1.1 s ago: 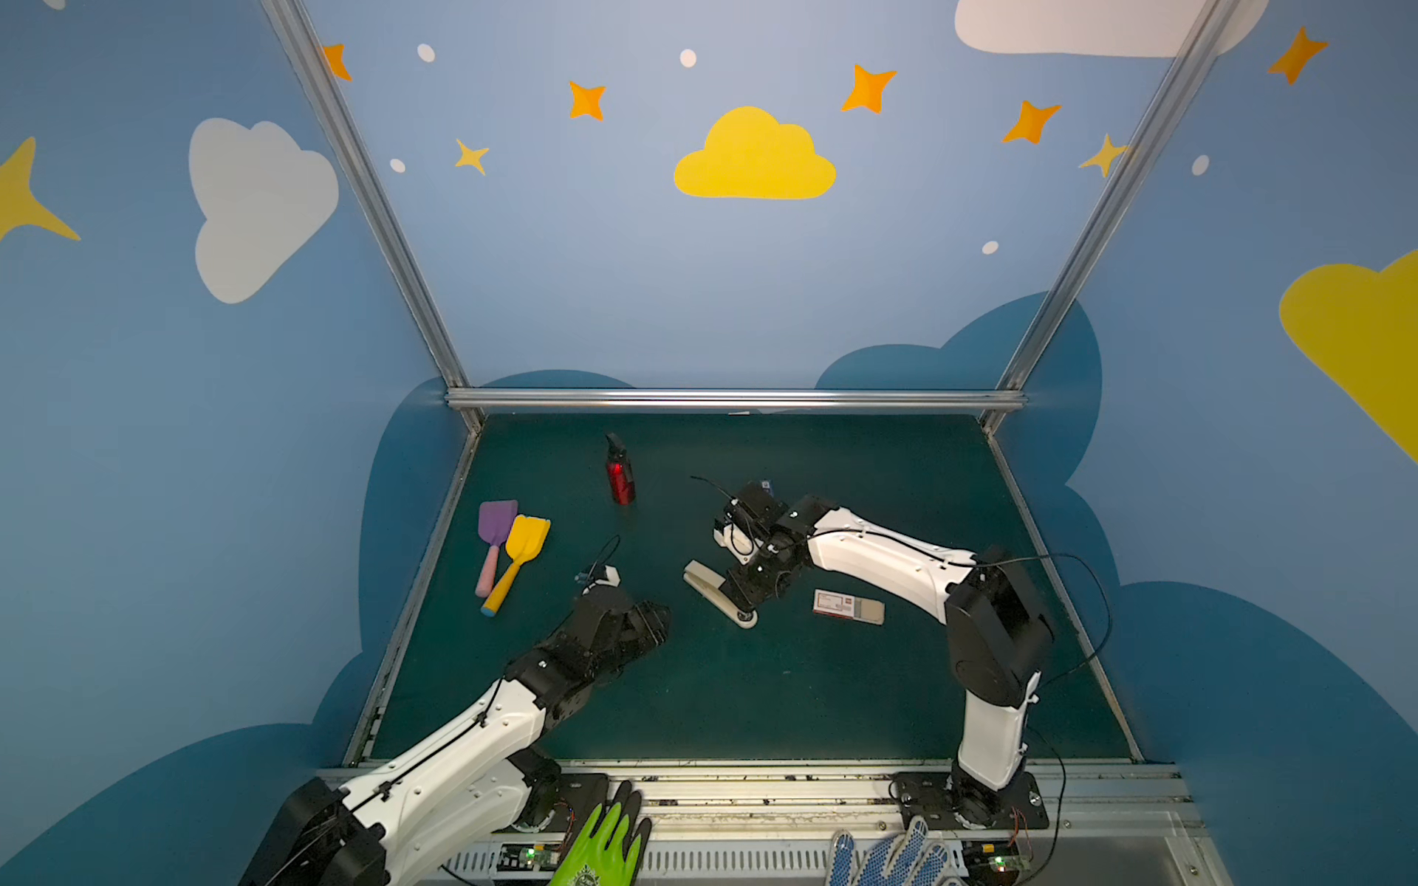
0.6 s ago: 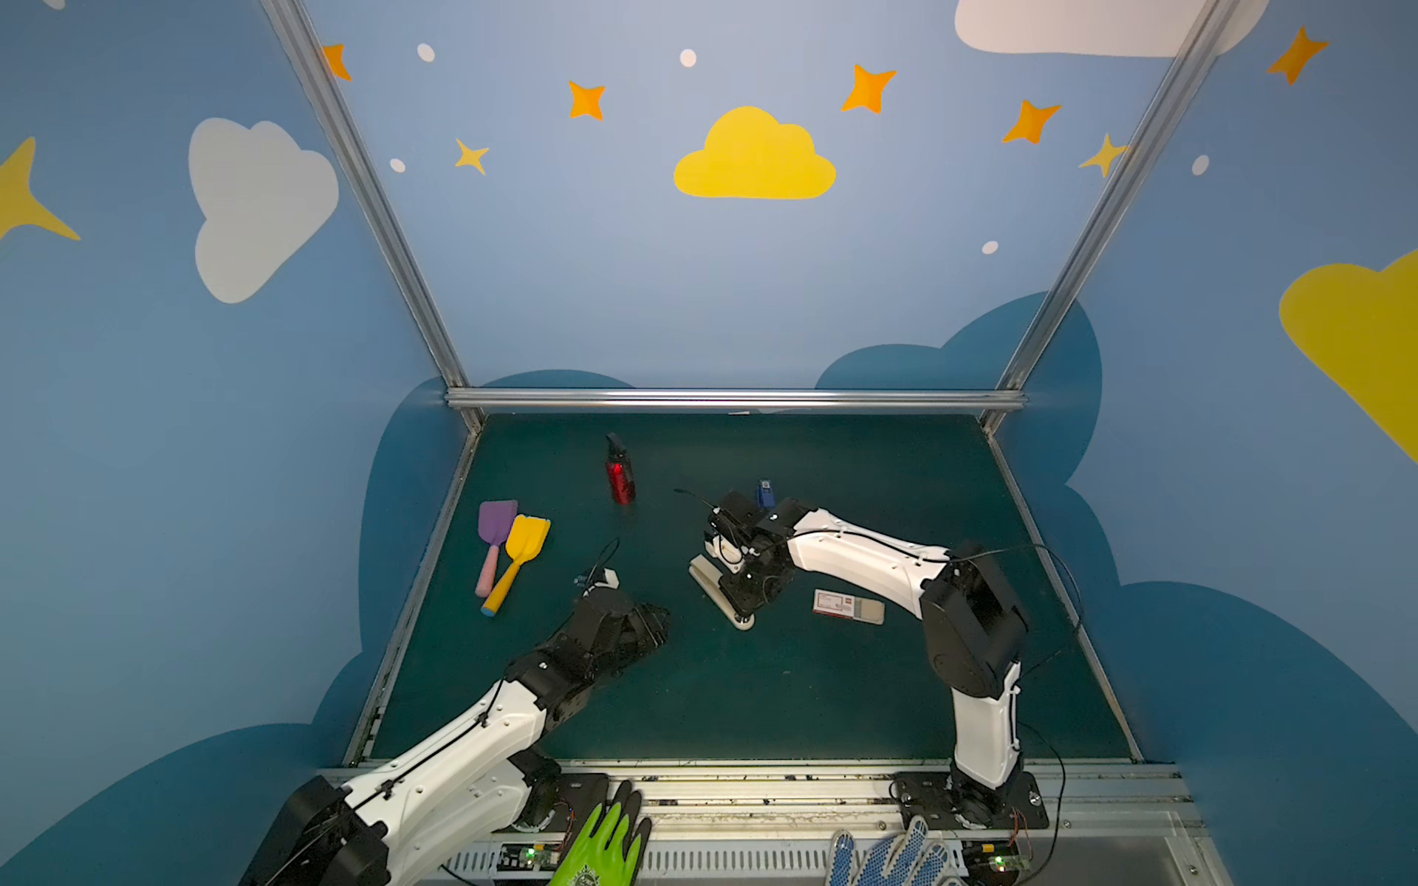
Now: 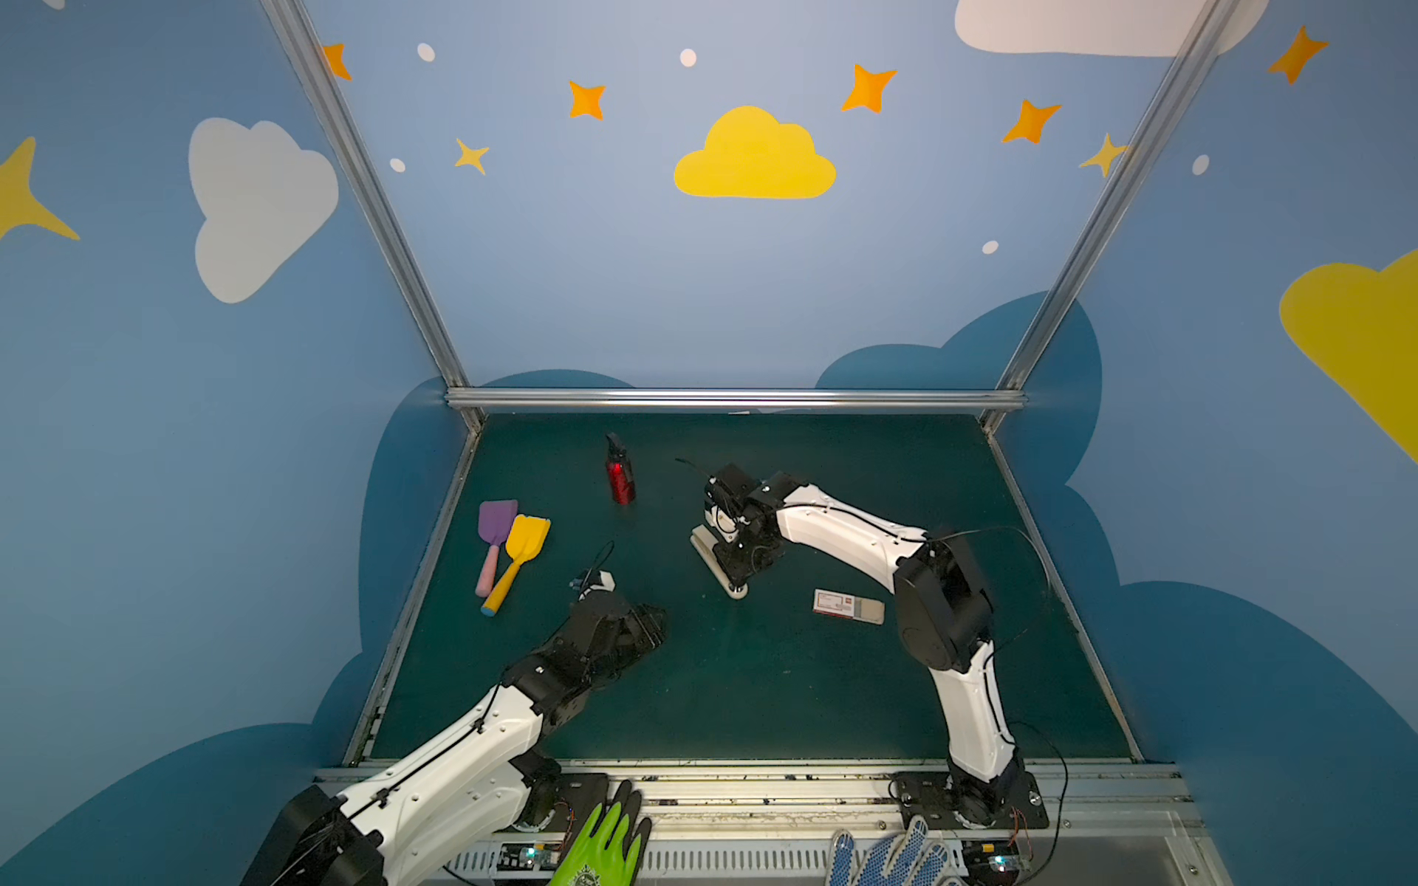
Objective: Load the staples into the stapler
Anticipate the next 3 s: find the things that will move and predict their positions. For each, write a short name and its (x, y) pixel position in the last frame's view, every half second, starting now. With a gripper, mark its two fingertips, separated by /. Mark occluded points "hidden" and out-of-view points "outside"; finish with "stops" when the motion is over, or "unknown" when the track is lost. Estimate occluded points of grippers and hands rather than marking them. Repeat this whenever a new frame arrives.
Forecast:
beige stapler: (718, 560) (718, 532) stops
left gripper: (667, 614)/(662, 631) (667, 610)/(662, 628) (668, 583)/(664, 600) (656, 546)/(653, 561) (590, 556)/(586, 572) (594, 553)/(594, 573) (595, 547)/(597, 569)
right gripper: (718, 554)/(736, 583) (717, 523)/(733, 549) (766, 531)/(773, 557) (861, 544)/(861, 577) (911, 560)/(907, 587) (921, 557)/(914, 582) (908, 541)/(903, 569)

